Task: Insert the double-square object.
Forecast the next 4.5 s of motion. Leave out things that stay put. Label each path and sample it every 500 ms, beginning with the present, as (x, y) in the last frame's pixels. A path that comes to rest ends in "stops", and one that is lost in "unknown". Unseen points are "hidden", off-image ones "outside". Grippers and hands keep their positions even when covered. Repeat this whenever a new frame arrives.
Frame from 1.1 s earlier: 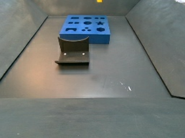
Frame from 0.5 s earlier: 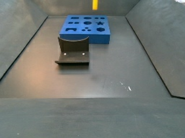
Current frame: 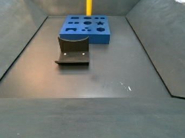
yellow double-square peg: (89, 7) (80, 7) (71, 8) (72, 8) (72, 8) (72, 7) (72, 8) (73, 10) (72, 10) (71, 11)

